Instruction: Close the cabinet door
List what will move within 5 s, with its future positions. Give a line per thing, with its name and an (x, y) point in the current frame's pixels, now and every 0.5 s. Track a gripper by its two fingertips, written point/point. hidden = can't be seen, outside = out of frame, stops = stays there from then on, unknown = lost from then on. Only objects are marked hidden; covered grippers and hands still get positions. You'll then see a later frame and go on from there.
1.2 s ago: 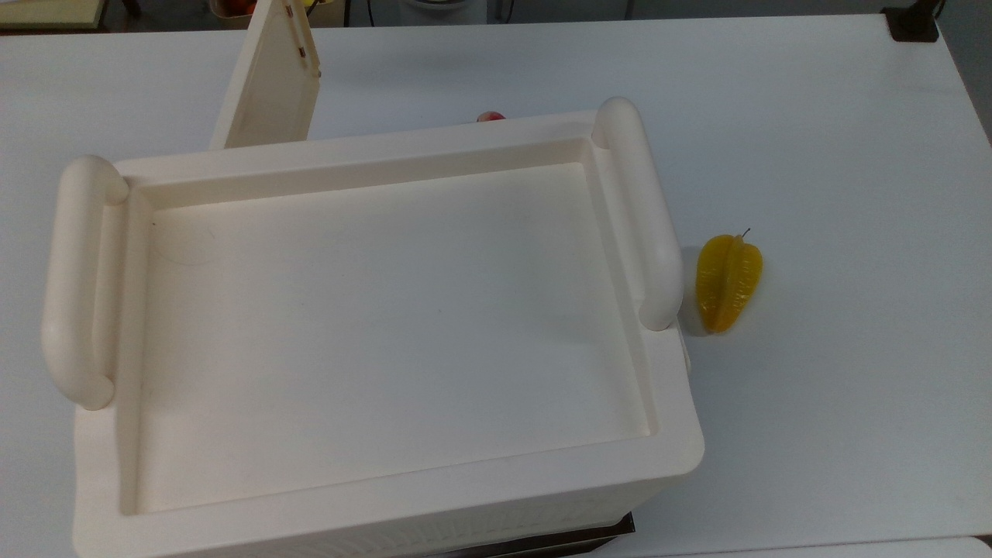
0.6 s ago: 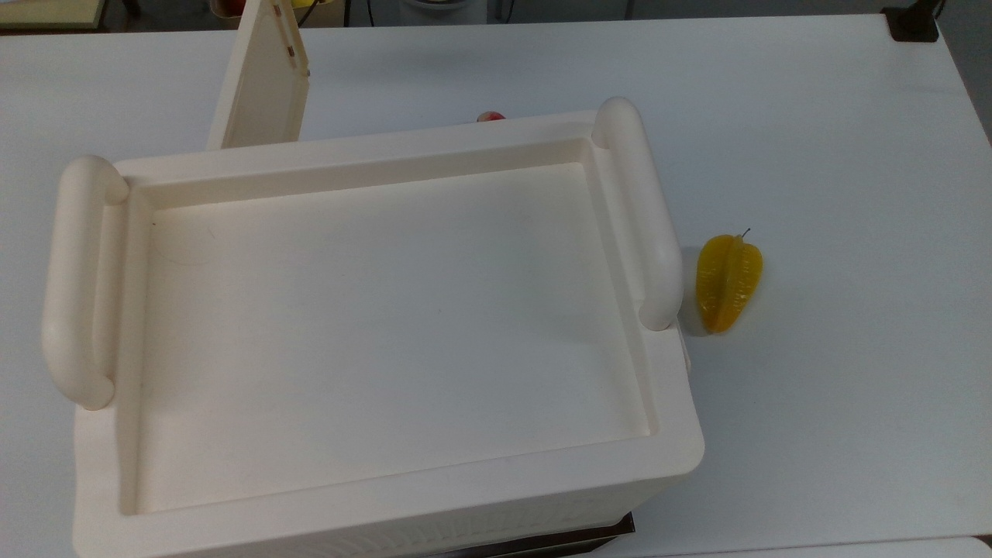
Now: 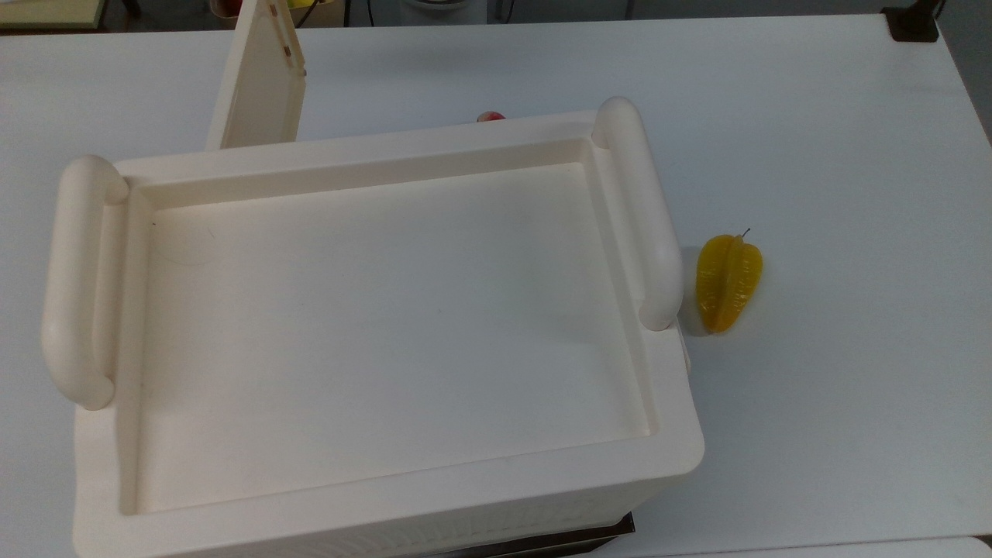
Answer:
cream cabinet door: (263, 102) (260, 101) (259, 101) (257, 101) (275, 104) (317, 114) (365, 130) (395, 146) hidden hidden hidden
black robot gripper: outside outside outside (231, 23)/(244, 16) (253, 69)/(270, 60) (305, 93)/(322, 85) (363, 117)/(383, 110) (421, 158)/(441, 153) (452, 184)/(472, 180) (452, 187)/(472, 184) (435, 155)/(455, 152)

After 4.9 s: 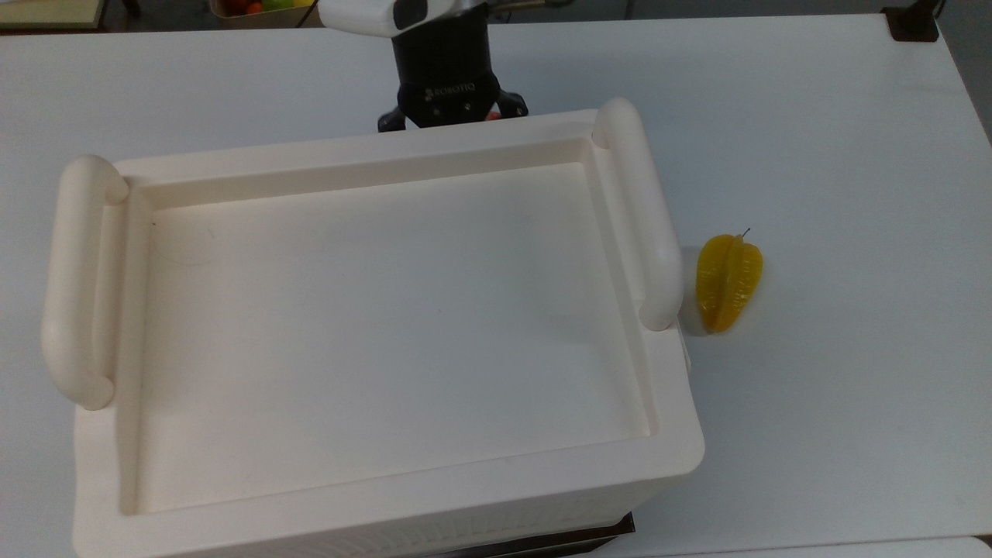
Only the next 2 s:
black robot gripper: (449, 177)/(470, 174) (379, 68)/(397, 67) (335, 23)/(352, 22) outside outside

